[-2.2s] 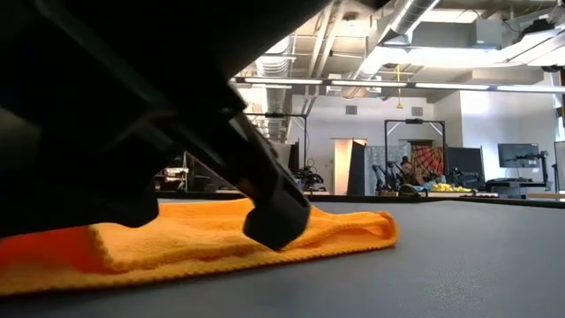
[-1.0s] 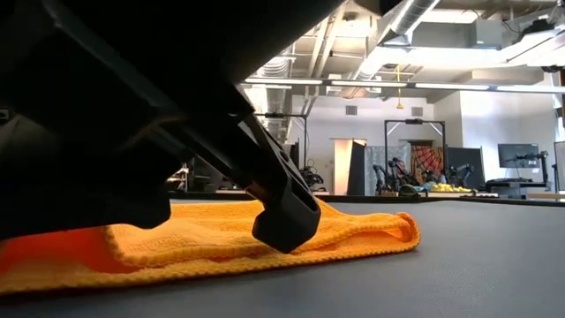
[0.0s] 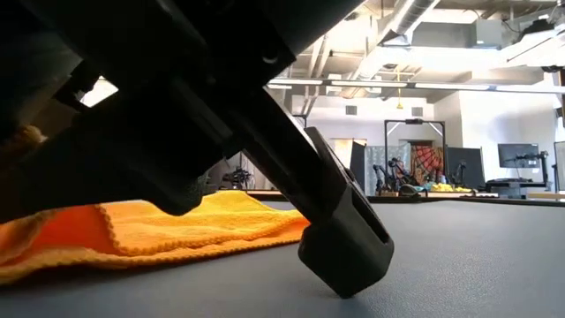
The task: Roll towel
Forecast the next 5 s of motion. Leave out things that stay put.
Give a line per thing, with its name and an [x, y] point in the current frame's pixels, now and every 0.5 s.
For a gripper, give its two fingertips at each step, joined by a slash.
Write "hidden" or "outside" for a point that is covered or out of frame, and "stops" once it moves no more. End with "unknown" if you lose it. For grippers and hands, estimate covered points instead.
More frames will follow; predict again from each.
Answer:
orange towel: [119, 228] [119, 228] [119, 228] [119, 228] [119, 228] [117, 227] [112, 226] [108, 226] [106, 223] [106, 216] [106, 215]
right gripper: [0, 194]/[0, 214] [0, 197]/[0, 219] [0, 199]/[0, 221] [0, 199]/[1, 221] [0, 197]/[2, 220] [0, 190]/[10, 218] [0, 181]/[24, 219] [0, 195]/[50, 242] [6, 167]/[87, 215] [16, 79]/[109, 115] [0, 107]/[70, 119]
left gripper: outside outside outside outside [0, 181]/[35, 177] [0, 193]/[27, 190] [0, 202]/[19, 201] [0, 203]/[15, 204] stops

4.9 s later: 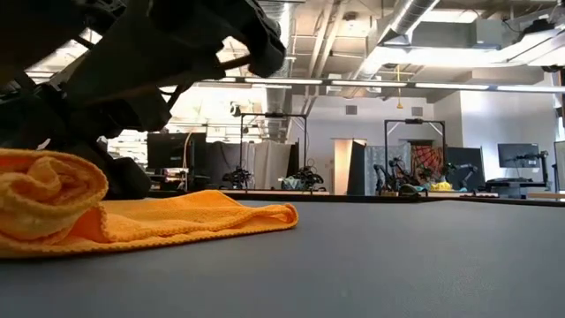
orange towel: [106, 215] [108, 217] [112, 218] [118, 219] [125, 220] [128, 220] [130, 218] [127, 215] [122, 212] [115, 210] [115, 210]
right gripper: [0, 84]/[69, 97] [6, 188]/[82, 192] [33, 233]/[110, 225] [47, 234]/[120, 232] [56, 232]/[125, 234] [54, 232]/[121, 234] [42, 228]/[123, 232] [18, 217]/[136, 224] [6, 211]/[125, 209] [2, 211]/[99, 189] [51, 229]/[128, 197]
left gripper: [0, 201]/[11, 203] [0, 195]/[20, 197] [7, 161]/[56, 165] [39, 137]/[92, 140] [41, 163]/[94, 163] [22, 193]/[73, 189] [10, 210]/[55, 201] [12, 209]/[51, 201] [9, 208]/[46, 201] [3, 208]/[41, 201] [0, 202]/[43, 199]

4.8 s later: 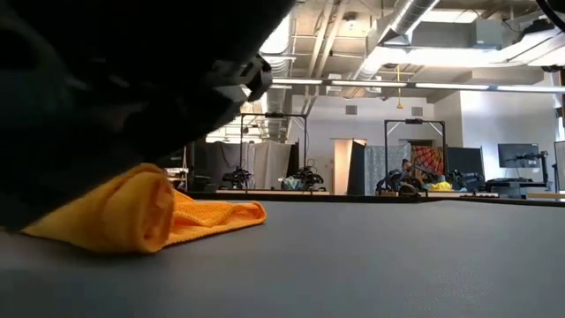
orange towel: [115, 210] [115, 210] [113, 210] [107, 210] [103, 211] [98, 212] [94, 214] [87, 217] [82, 214] [77, 211] [75, 212]
right gripper: [11, 230]/[110, 190] [112, 227]/[154, 208] [94, 233]/[141, 210] [71, 234]/[125, 210] [58, 234]/[114, 209] [28, 232]/[97, 205] [13, 225]/[86, 204] [0, 198]/[76, 205] [0, 197]/[68, 189] [0, 195]/[61, 173] [1, 204]/[57, 180]
left gripper: [0, 208]/[40, 201] [0, 194]/[49, 194] [0, 163]/[75, 133] outside outside [0, 159]/[38, 162] [0, 196]/[28, 192] [0, 203]/[17, 200] [0, 203]/[14, 200] [0, 203]/[10, 201] [0, 203]/[9, 201]

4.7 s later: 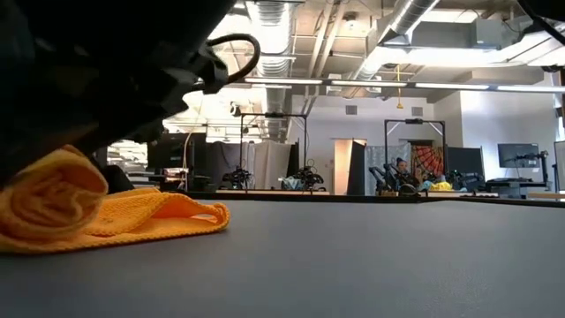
orange towel: [75, 210] [75, 214] [75, 217] [75, 217] [75, 217] [73, 219] [66, 219] [58, 219] [47, 219] [36, 216] [26, 212]
right gripper: [0, 194]/[57, 166] [2, 210]/[57, 190] [4, 225]/[57, 214] [7, 226]/[59, 215] [10, 226]/[61, 215] [2, 222]/[51, 216] [0, 216]/[35, 215] [0, 211]/[20, 215] [0, 206]/[4, 217] [0, 169]/[0, 173] [0, 124]/[0, 117]

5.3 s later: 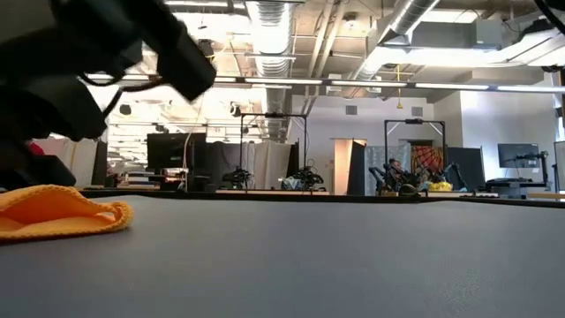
right gripper: [0, 97]/[0, 84] [0, 146]/[0, 137] [0, 203]/[0, 194] [0, 215]/[0, 207] [0, 219]/[0, 213] [0, 219]/[0, 215] [0, 216]/[0, 214] [0, 212]/[0, 212] [0, 208]/[0, 210] [0, 205]/[0, 212] [0, 208]/[0, 225]

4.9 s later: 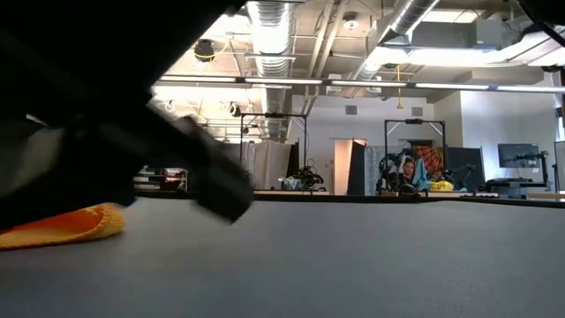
orange towel: [16, 215] [19, 206] [25, 198] [30, 205] [32, 212] [45, 222] [50, 224] [51, 224] [49, 224] [41, 224] [36, 225]
right gripper: [0, 208]/[0, 225] outside [0, 79]/[9, 71] [0, 185]/[40, 168] [0, 211]/[42, 199] [7, 223]/[69, 209] [12, 225]/[79, 210] [13, 225]/[79, 210] [12, 224]/[77, 210] [7, 216]/[65, 207] [7, 216]/[61, 208]

